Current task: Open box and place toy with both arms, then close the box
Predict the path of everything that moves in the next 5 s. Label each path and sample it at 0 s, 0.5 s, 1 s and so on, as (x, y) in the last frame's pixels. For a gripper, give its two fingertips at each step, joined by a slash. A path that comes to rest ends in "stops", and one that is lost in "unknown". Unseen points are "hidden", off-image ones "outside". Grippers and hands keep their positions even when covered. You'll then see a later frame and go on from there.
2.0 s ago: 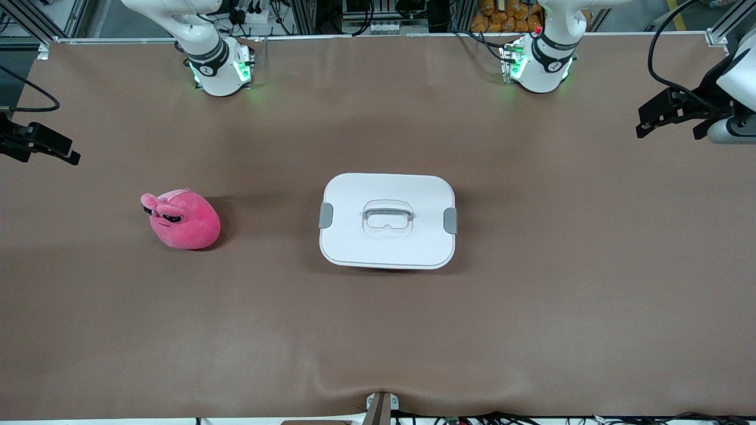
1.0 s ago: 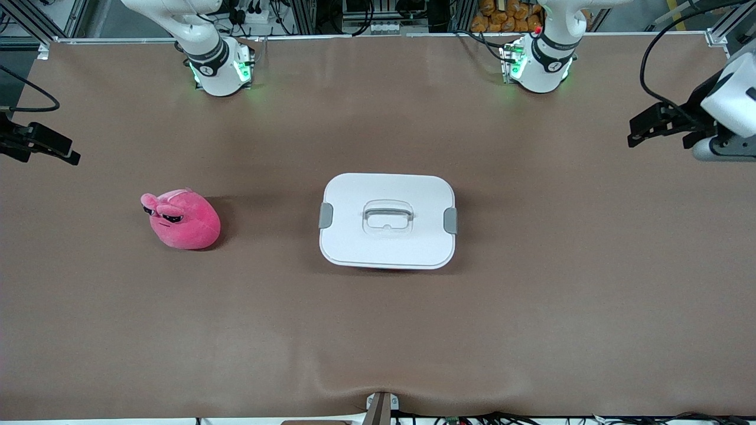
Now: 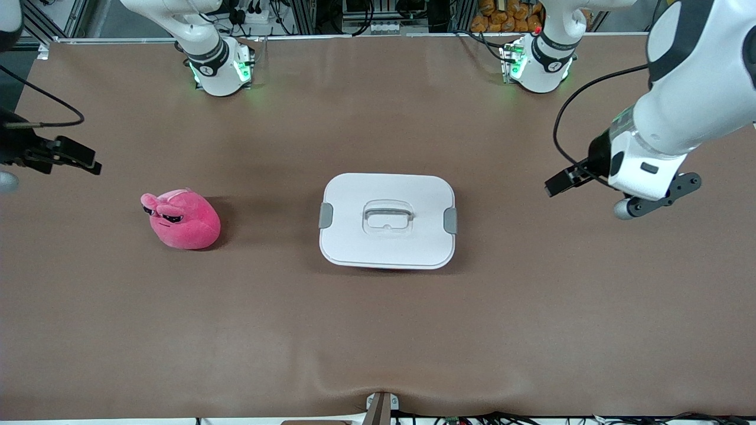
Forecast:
pink plush toy: (183, 220) (183, 220) (183, 220) (183, 220) (183, 220) (184, 220) (184, 222) (179, 226) (170, 233) (165, 236) (160, 234)
robot's left gripper: (549, 192)/(588, 175) (502, 218)/(530, 190) (465, 229)/(482, 195) (425, 229)/(436, 193) (395, 233)/(401, 198) (384, 229)/(388, 196) (385, 230)/(388, 197) (384, 225)/(386, 201) (386, 222)/(387, 203) (386, 218)/(386, 207) (386, 214)/(386, 211)
robot's right gripper: (53, 170)/(99, 171) (96, 192)/(138, 186) (130, 212)/(165, 192) (162, 219)/(187, 192) (159, 226)/(179, 197) (159, 231)/(178, 201) (167, 226)/(172, 217) (165, 224)/(167, 220) (142, 230)/(146, 226) (145, 231)/(149, 227) (136, 230)/(141, 226)

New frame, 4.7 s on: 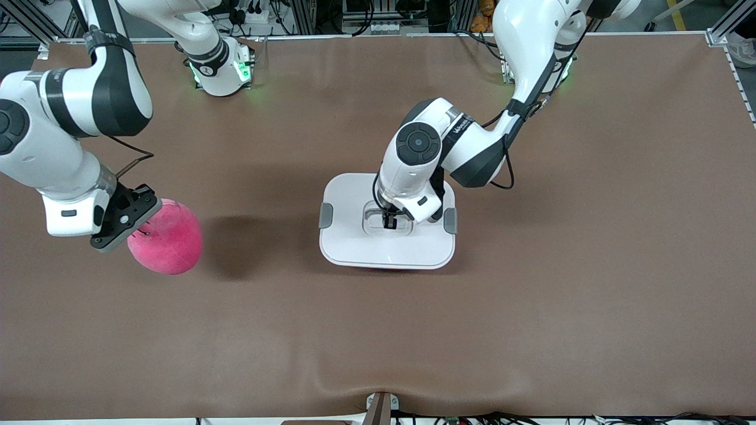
pink plush toy: (164, 235) (157, 234) (166, 229) (183, 221) (199, 209) (210, 205) (237, 202) (275, 197) (316, 206) (343, 208) (360, 204)
white box lid with grey handle: (387, 221) (387, 218) (387, 218) (389, 218) (390, 217) (440, 237) (491, 252) (534, 257) (561, 260) (572, 261) (572, 261)
robot's left gripper: (386, 217)/(386, 208) (386, 214)/(387, 211) (386, 215)/(386, 212) (386, 215)/(386, 212) (389, 213)/(389, 211) (435, 231)/(435, 228) (491, 250)/(491, 248) (539, 255)/(539, 252) (574, 259)/(574, 256) stops
robot's right gripper: (141, 229)/(145, 225) (134, 227)/(139, 224) (142, 223)/(148, 220) (162, 212)/(168, 209) (176, 202)/(182, 200) (184, 198)/(190, 196) (214, 194)/(220, 192) (260, 190)/(265, 189) (310, 202)/(315, 201) (334, 200)/(339, 199) (349, 196)/(355, 196)

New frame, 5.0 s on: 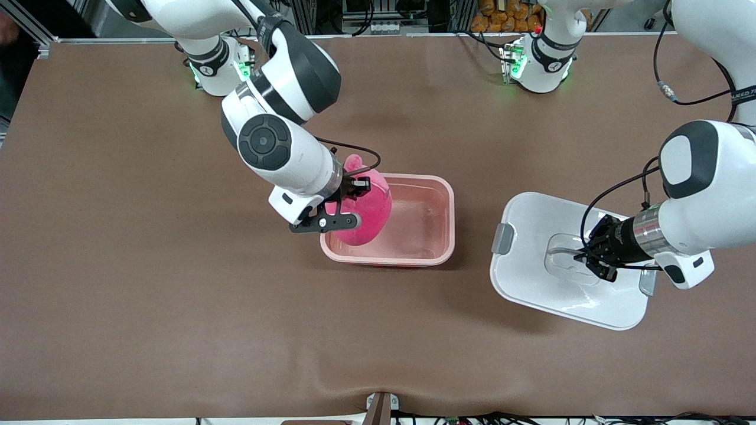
pink plush toy: (360, 204) (363, 204) (366, 216) (375, 219) (384, 222) (394, 225) (388, 225) (377, 223) stops
white box lid with grey handle: (572, 261) (569, 260) (569, 260) (569, 260) (568, 260) (568, 260) (568, 259) (568, 259) (559, 257) (527, 251) (495, 246)
robot's left gripper: (578, 259)/(578, 256) (576, 258)/(576, 255) (576, 258)/(576, 255) (575, 258)/(576, 255) (575, 258)/(575, 255) (575, 258)/(575, 255) (575, 257)/(575, 254) (574, 257)/(575, 254) (574, 257)/(575, 254) (554, 254)/(554, 251) (499, 244)/(500, 241)
robot's right gripper: (349, 196)/(354, 196) (352, 198)/(357, 198) (354, 212)/(359, 211) (361, 217)/(365, 216) (397, 218)/(402, 218) (415, 217)/(419, 217) (405, 220)/(430, 216) (389, 227)/(423, 223) (375, 225)/(413, 221) (268, 244)/(309, 241) (140, 197)/(183, 190)

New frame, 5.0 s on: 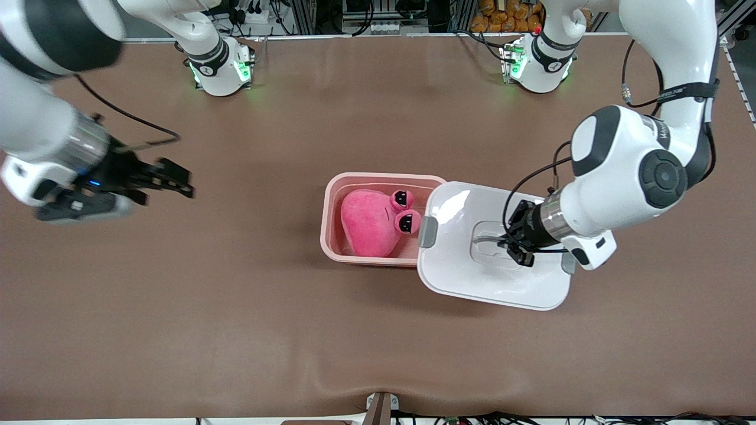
white box lid with grey handle: (496, 246) (463, 244) (432, 234) (413, 228) (399, 223) (390, 218) stops
robot's left gripper: (500, 245)/(500, 242) (464, 242)/(464, 239) (431, 231)/(431, 228) (411, 224)/(412, 221) (393, 214)/(393, 212) (387, 213)/(387, 210) stops
robot's right gripper: (143, 198)/(186, 192) (56, 136)/(105, 132) (38, 124)/(89, 122) (31, 144)/(82, 142) (41, 152)/(91, 149) stops

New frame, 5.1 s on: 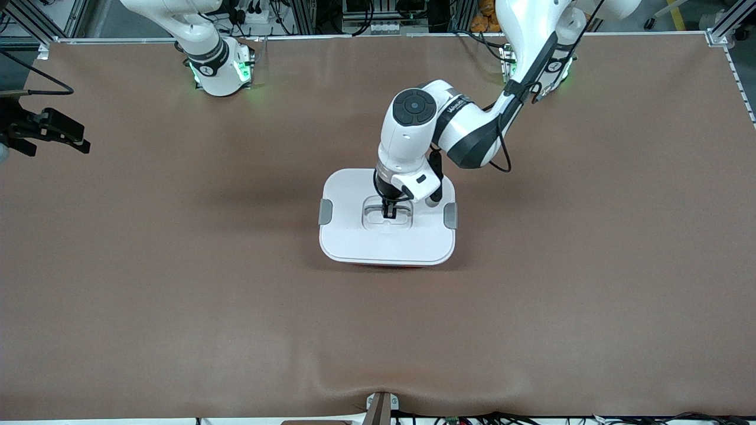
robot's left gripper: (385, 212)/(385, 209) (388, 212)/(388, 209) (386, 213)/(386, 210) (387, 212)/(387, 210) (387, 212)/(387, 210) (387, 221)/(388, 199) (401, 226)/(403, 193) (440, 246)/(446, 210) (493, 258)/(506, 223) (541, 257)/(562, 226) (583, 223)/(617, 200)

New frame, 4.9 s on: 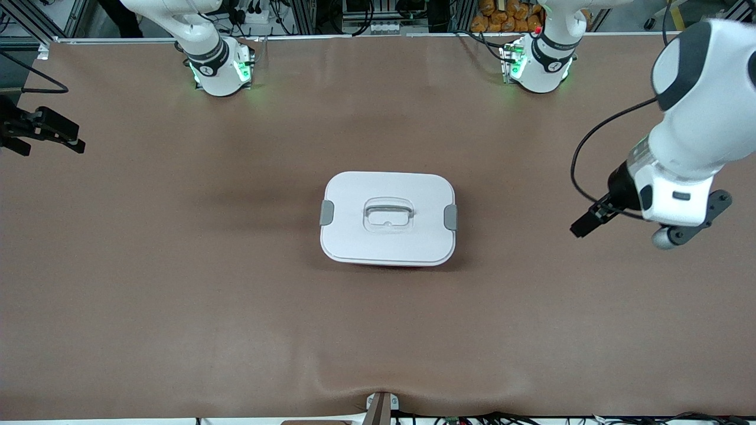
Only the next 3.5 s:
robot's left gripper: (576, 231)/(608, 207) (634, 181)/(682, 168) (673, 131)/(728, 123) (701, 120)/outside (690, 135)/(745, 134) (686, 142)/(741, 141) stops

